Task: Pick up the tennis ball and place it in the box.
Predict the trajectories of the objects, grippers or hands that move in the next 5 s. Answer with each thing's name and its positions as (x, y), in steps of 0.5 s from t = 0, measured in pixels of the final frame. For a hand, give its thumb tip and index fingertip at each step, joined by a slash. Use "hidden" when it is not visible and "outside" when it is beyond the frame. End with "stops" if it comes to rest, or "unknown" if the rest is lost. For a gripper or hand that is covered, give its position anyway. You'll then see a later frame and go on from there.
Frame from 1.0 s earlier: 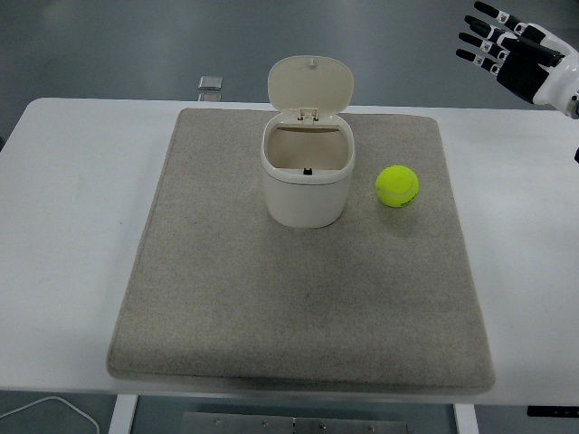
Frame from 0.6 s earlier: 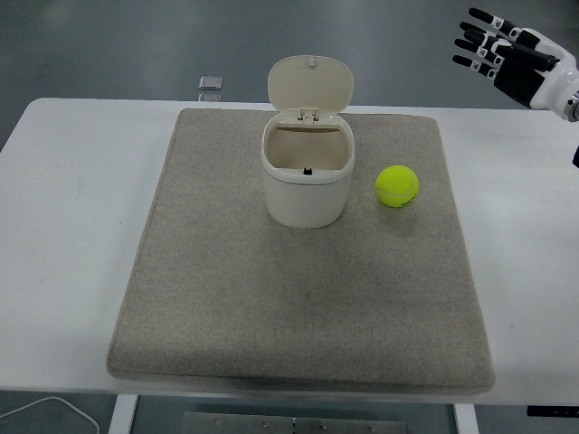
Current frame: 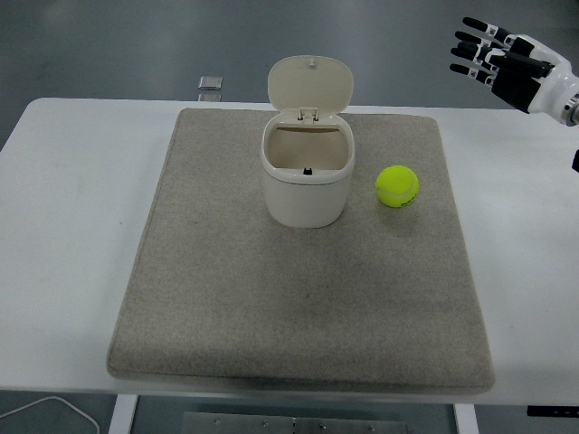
yellow tennis ball: (397, 186) (397, 186) (397, 186) (397, 186) (397, 186) (397, 186) (397, 186) (397, 186) (396, 185) (396, 181) (400, 169)
black and white robot hand: (452, 51)/(464, 20) (422, 64)/(430, 35) (414, 83)/(419, 48) (409, 113)/(409, 68) (410, 154)/(396, 101) (408, 185)/(382, 133) (401, 204)/(370, 155) (395, 209)/(365, 162) (394, 209)/(367, 167) (395, 205)/(371, 173) (399, 195)/(374, 165)

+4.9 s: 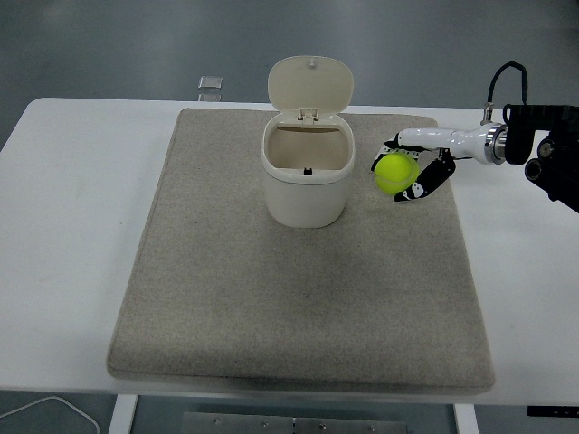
yellow tennis ball: (396, 174) (414, 152) (398, 117) (342, 131) (330, 136) (326, 133) (324, 134) (316, 152) (311, 167) stops
black and white robot hand: (395, 199)/(372, 169) (414, 180)/(383, 148) (397, 149)/(364, 112) (344, 163)/(308, 127) (331, 168)/(299, 134) (326, 164)/(295, 129) (323, 164)/(293, 130) (324, 164)/(285, 120) (338, 167)/(294, 121) (378, 148)/(342, 102) (392, 123)/(377, 83)

